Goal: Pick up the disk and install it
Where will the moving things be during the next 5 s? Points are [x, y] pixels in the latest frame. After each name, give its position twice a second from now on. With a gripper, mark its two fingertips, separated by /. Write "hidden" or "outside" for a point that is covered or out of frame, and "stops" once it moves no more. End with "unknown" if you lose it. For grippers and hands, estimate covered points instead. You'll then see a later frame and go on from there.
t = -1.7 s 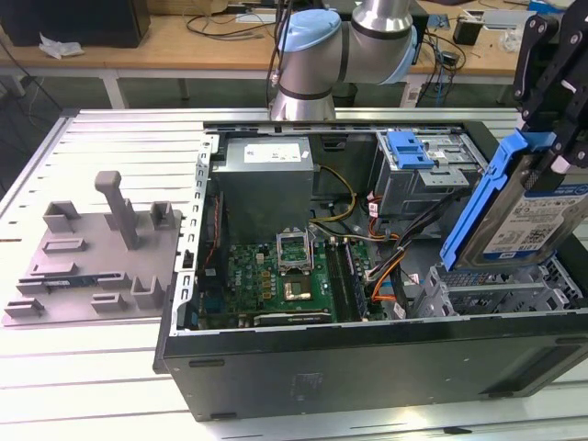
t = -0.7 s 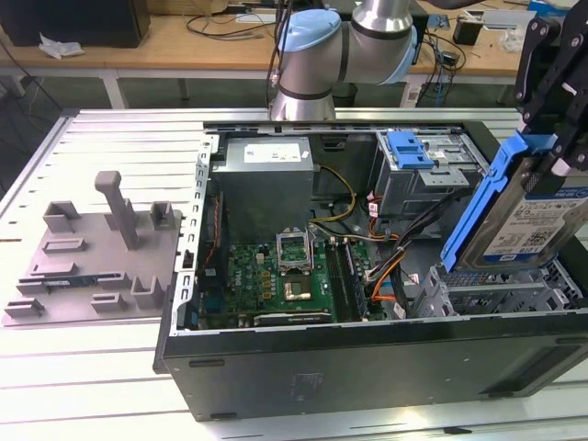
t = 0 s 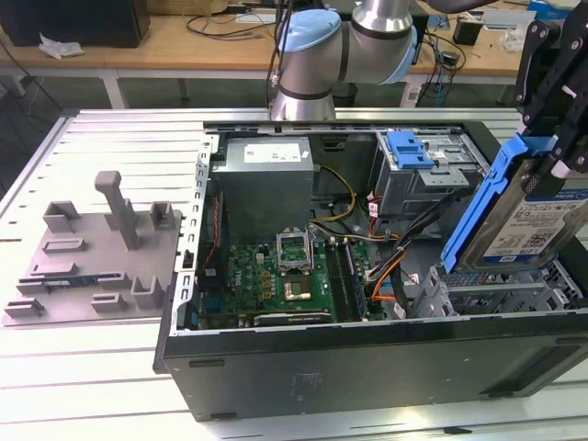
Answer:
hard disk in blue caddy: [527, 211] [527, 213] [527, 215] [526, 217] [525, 219] [524, 221] [523, 224] [522, 226] [520, 228] [519, 231] [517, 235]
gripper: [520, 167]/[537, 189] [519, 169]/[536, 191] [519, 171]/[536, 193] [519, 173]/[536, 195] [518, 175]/[534, 197] [517, 178]/[533, 200] [515, 180]/[531, 202] [514, 182]/[530, 205] [512, 185]/[528, 208] [511, 188]/[526, 210] [509, 191]/[524, 213]

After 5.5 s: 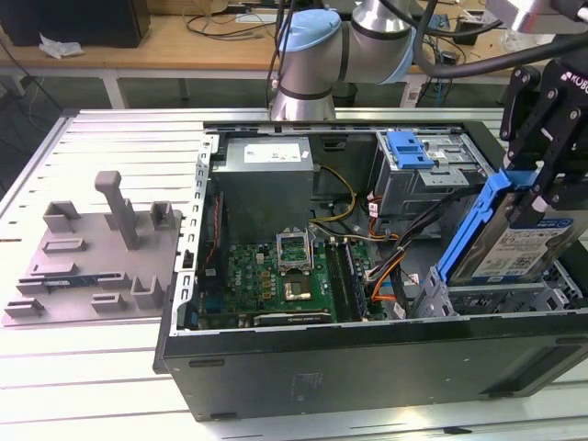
hard disk in blue caddy: [514, 238] [512, 241] [510, 244] [508, 247] [506, 250] [500, 259] [488, 277] [475, 296] stops
gripper: [506, 195]/[521, 217] [503, 200]/[518, 222] [501, 203]/[515, 225] [498, 208]/[512, 230] [496, 212]/[509, 234] [494, 216]/[507, 238] [492, 215]/[507, 242] stops

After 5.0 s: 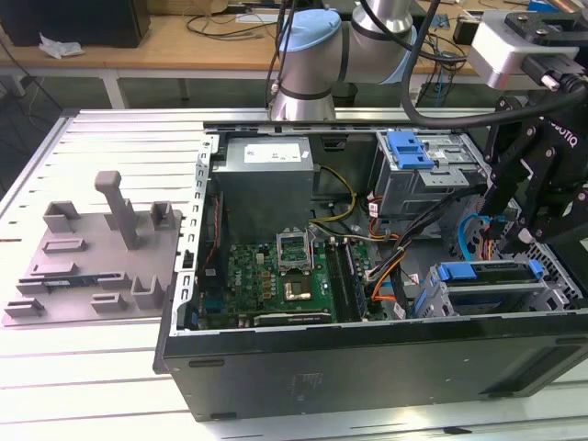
gripper: [490, 212]/[509, 246] [484, 204]/[503, 234] [479, 201]/[500, 227] [477, 201]/[499, 224] [479, 201]/[502, 223] [483, 202]/[507, 224] [486, 200]/[510, 220] [494, 198]/[518, 217] [503, 199]/[528, 216] [509, 201]/[534, 217] [510, 200]/[534, 217]

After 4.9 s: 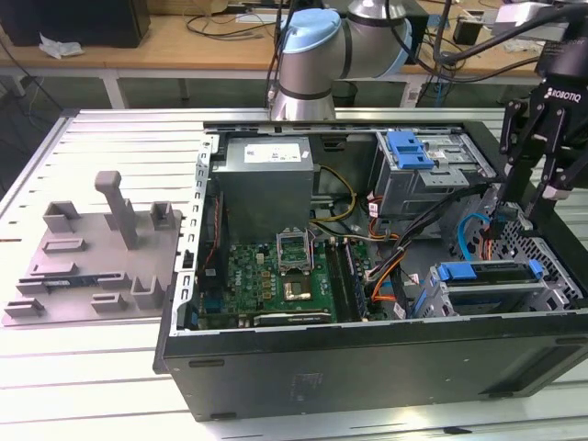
gripper: [510, 200]/[534, 217] [510, 200]/[532, 217] [510, 199]/[532, 216] [510, 198]/[531, 214] [508, 193]/[528, 208] [508, 188]/[528, 202] [509, 187]/[529, 200] [509, 188]/[529, 200] [509, 187]/[529, 200] [506, 181]/[525, 192] [506, 181]/[526, 191]

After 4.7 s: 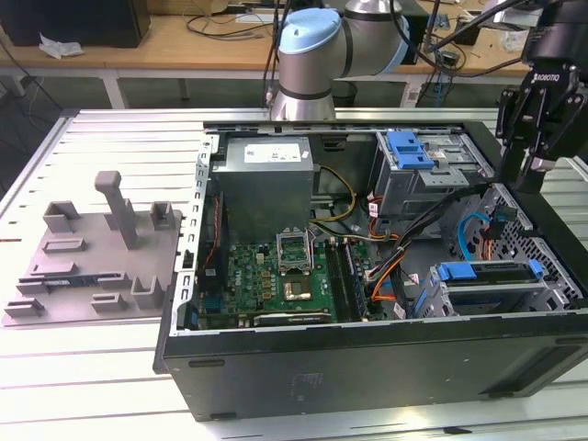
gripper: [506, 180]/[525, 190] [507, 181]/[526, 191] [508, 182]/[526, 192] [505, 185]/[521, 194] [504, 188]/[519, 197] [504, 191]/[519, 200] [504, 193]/[519, 203] [507, 199]/[514, 204] [508, 201]/[515, 206] [506, 205]/[514, 211] [505, 208]/[512, 213]

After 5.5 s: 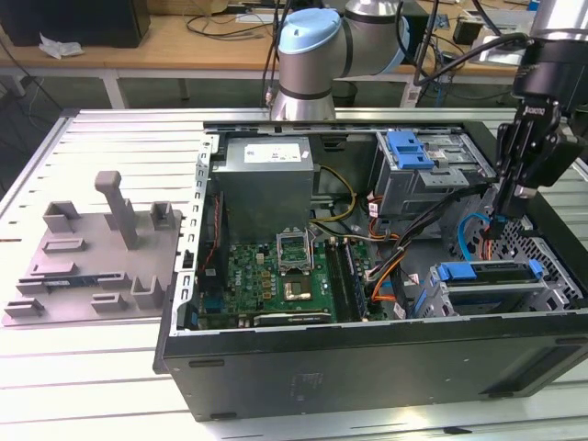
black power connector with orange wires: [493, 231] [493, 231] [493, 231] [493, 231] [493, 230] [493, 229] [493, 229] [492, 231] [494, 236] [496, 242] [496, 243]
gripper: [504, 210]/[511, 215] [503, 210]/[510, 215] [504, 209]/[511, 214] [503, 209]/[511, 214] [505, 212]/[508, 214] [505, 212]/[508, 214] [506, 210]/[509, 211] [504, 214]/[506, 216] [513, 230]/[516, 232] [509, 234]/[513, 237] [508, 237]/[511, 240]

